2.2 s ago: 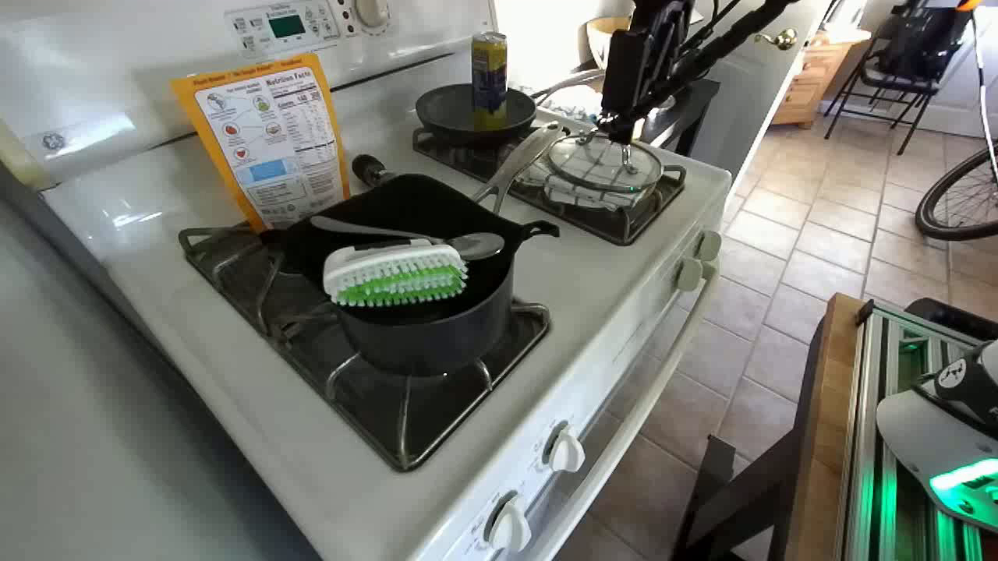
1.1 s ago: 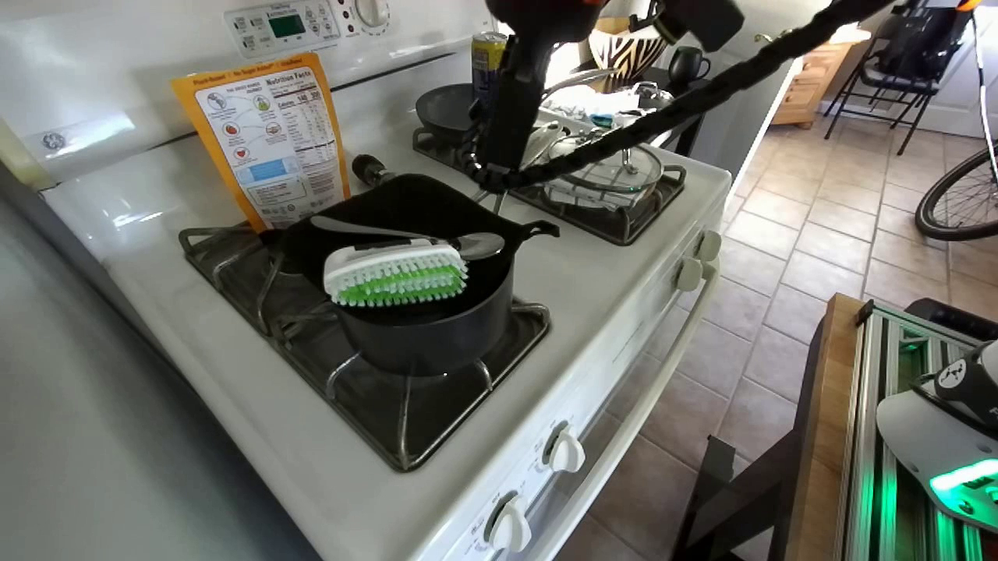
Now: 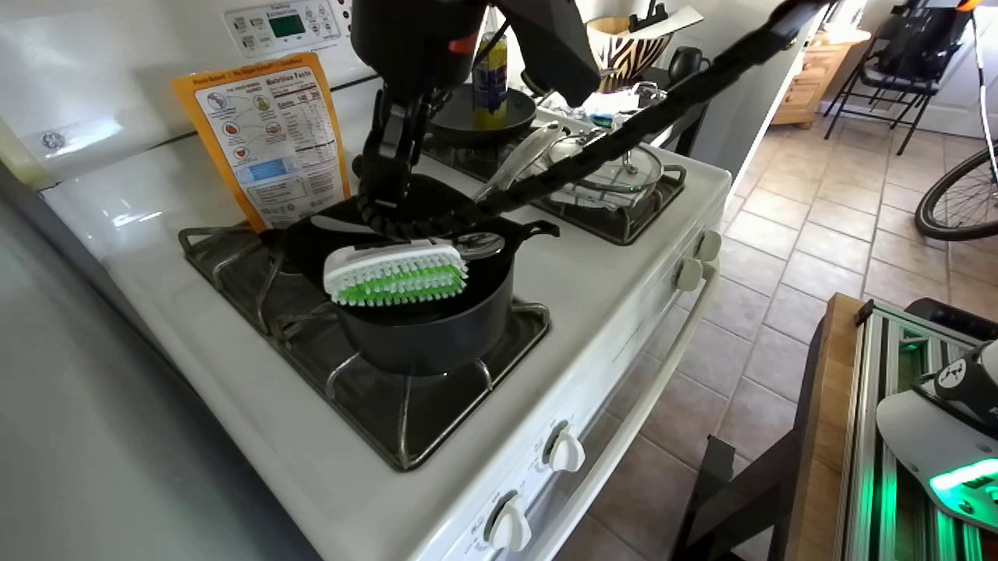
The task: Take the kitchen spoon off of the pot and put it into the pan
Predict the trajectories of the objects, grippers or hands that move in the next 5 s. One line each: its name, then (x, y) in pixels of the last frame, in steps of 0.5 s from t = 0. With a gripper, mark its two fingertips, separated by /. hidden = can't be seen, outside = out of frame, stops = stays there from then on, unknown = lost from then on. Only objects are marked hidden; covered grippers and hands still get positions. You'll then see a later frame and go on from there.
gray kitchen spoon: (407, 235) (407, 236) (405, 238) (404, 238) (404, 238) (405, 236) (397, 233) (365, 180) (396, 100) (491, 24) hidden
gripper: (393, 187)/(386, 215) (398, 197)/(390, 222) (401, 210)/(394, 230) (396, 206)/(388, 227) (392, 213)/(385, 235) (396, 229)/(391, 244) (390, 237)/(389, 242) (357, 198)/(357, 204) (358, 141)/(361, 146) (484, 32)/(486, 35) (485, 14)/(487, 17)

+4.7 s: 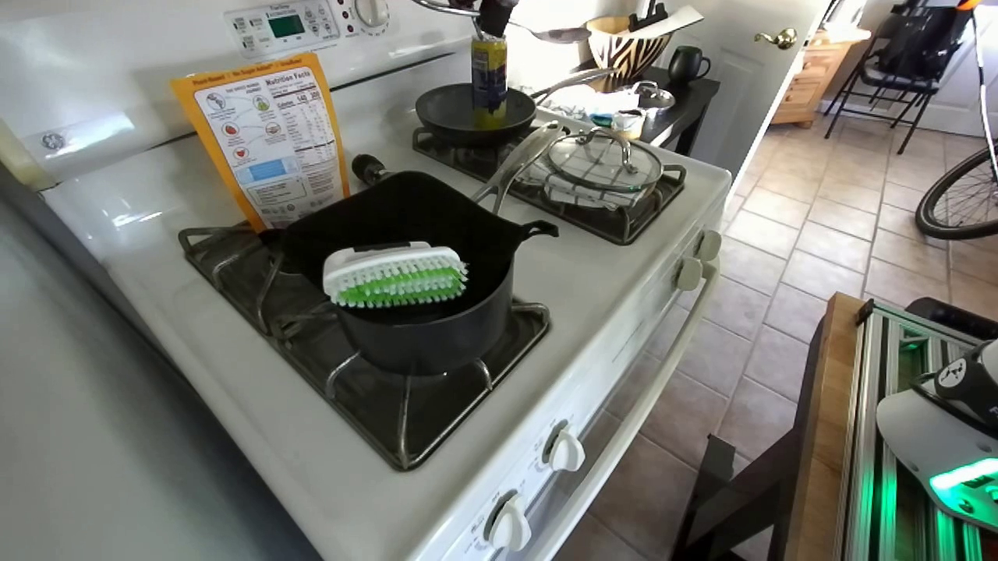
gray kitchen spoon: (499, 19) hidden hidden (472, 30) (478, 61) (483, 74) (485, 65) (478, 78) (471, 90) (465, 102) (465, 108)
gripper: (488, 29)/(491, 32) outside outside (472, 31)/(473, 34) (464, 63)/(464, 66) (489, 82)/(491, 85) (479, 68)/(482, 72) (449, 70)/(452, 73) (450, 95)/(453, 98) (458, 110)/(460, 113) (459, 119)/(461, 122)

